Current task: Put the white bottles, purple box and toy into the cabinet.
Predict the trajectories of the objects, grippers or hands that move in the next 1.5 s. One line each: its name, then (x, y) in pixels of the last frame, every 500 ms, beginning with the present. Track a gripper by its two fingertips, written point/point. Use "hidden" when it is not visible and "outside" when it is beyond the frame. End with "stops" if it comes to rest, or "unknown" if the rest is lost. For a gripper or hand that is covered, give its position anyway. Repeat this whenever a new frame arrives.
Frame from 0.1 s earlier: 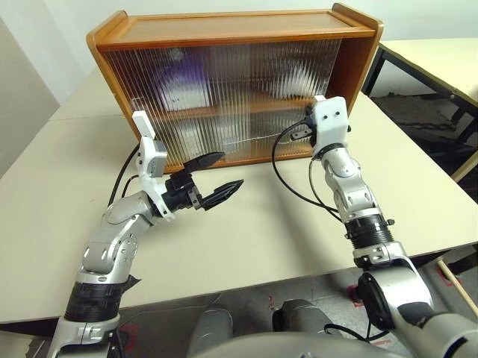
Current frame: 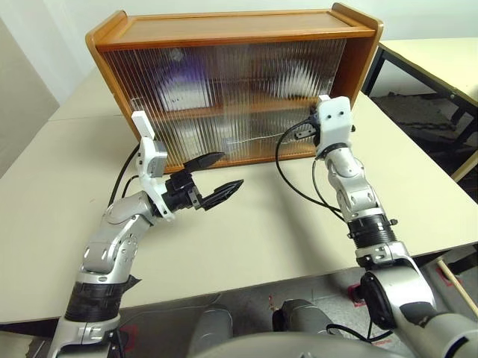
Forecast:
ribbed glass sliding door with white handle: (282, 97) (287, 97) (292, 97) (293, 99)
left gripper: (225, 154)/(243, 180) (223, 159)/(242, 185) (222, 164)/(240, 190) (212, 177)/(232, 201)
right gripper: (313, 107)/(327, 105) (329, 127)/(350, 124) (344, 147)/(373, 142) (371, 163)/(407, 158)

